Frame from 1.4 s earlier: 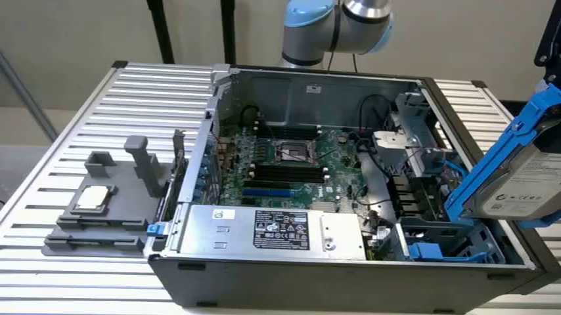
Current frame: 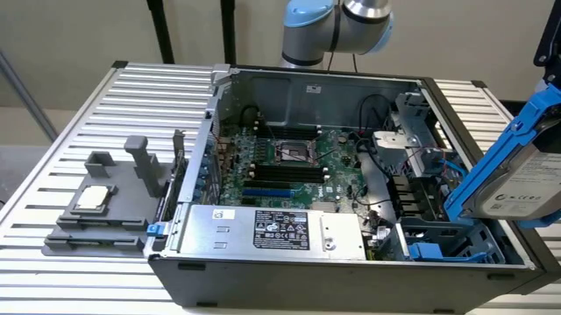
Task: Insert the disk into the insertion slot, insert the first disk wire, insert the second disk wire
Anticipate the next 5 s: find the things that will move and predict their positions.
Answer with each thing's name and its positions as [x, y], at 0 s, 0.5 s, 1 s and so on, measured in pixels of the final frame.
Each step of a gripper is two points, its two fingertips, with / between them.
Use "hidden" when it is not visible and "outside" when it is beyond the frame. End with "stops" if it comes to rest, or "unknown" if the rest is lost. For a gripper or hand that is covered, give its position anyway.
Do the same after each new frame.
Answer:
hard disk in blue caddy: [537, 164] [529, 166] [521, 168] [514, 170] [506, 172] [502, 173] [500, 174] [498, 174] stops
gripper: [531, 125]/[548, 143] [515, 127]/[532, 145] [504, 130]/[520, 149] [498, 134]/[513, 152] [493, 137]/[507, 155] [488, 138]/[502, 156] [487, 138]/[500, 156] [484, 139]/[498, 157] [483, 138]/[496, 156] [484, 141]/[496, 159] [485, 143]/[497, 162]

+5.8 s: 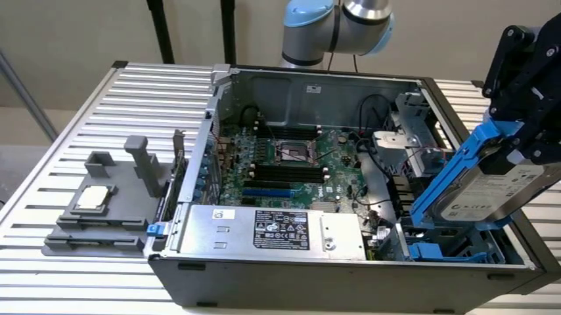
hard disk in blue caddy: [494, 180] [493, 184] [492, 188] [490, 190] [488, 192] [487, 194] [486, 195] [485, 196] stops
gripper: [482, 149]/[494, 168] [483, 153]/[495, 172] [482, 158]/[495, 176] [480, 160]/[492, 179] [479, 162]/[491, 181] [477, 164]/[489, 183] [475, 166]/[487, 185] [474, 167]/[485, 186] stops

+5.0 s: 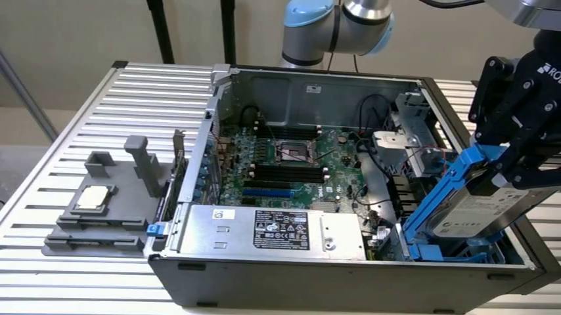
hard disk in blue caddy: [482, 198] [481, 197] [480, 196] [479, 196] [479, 195] [479, 195] [478, 196] [477, 197] [476, 198] [469, 205] [441, 236]

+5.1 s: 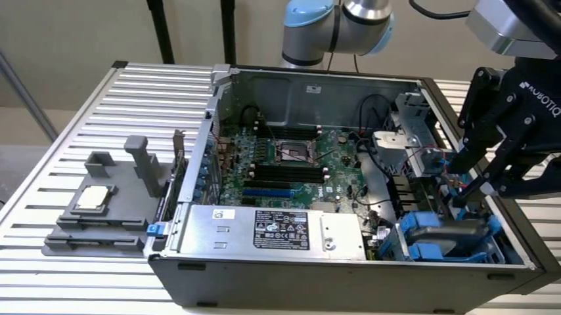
gripper: [460, 171]/[474, 195] [463, 171]/[476, 195] [465, 171]/[479, 195] [467, 176]/[476, 191] [470, 180]/[473, 187] [470, 180]/[473, 187] [469, 180]/[473, 187] [478, 179]/[482, 186] [494, 183]/[498, 190] [499, 187]/[503, 194] [494, 190]/[498, 196]

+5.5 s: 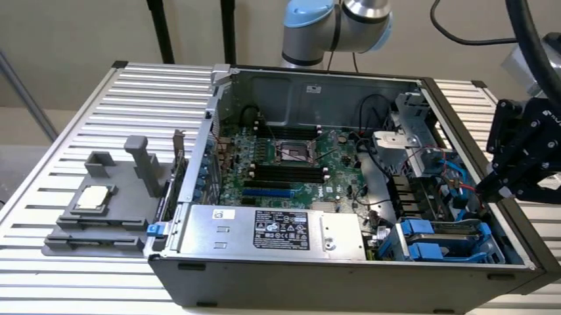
gripper: [486, 190]/[490, 196] [478, 187]/[482, 193] [476, 188]/[480, 194] [473, 192]/[476, 198] [464, 189]/[473, 205] [460, 190]/[468, 205] [463, 194]/[471, 210] [466, 202]/[475, 219] [472, 207]/[481, 224] [478, 208]/[487, 226] [479, 209]/[488, 227]

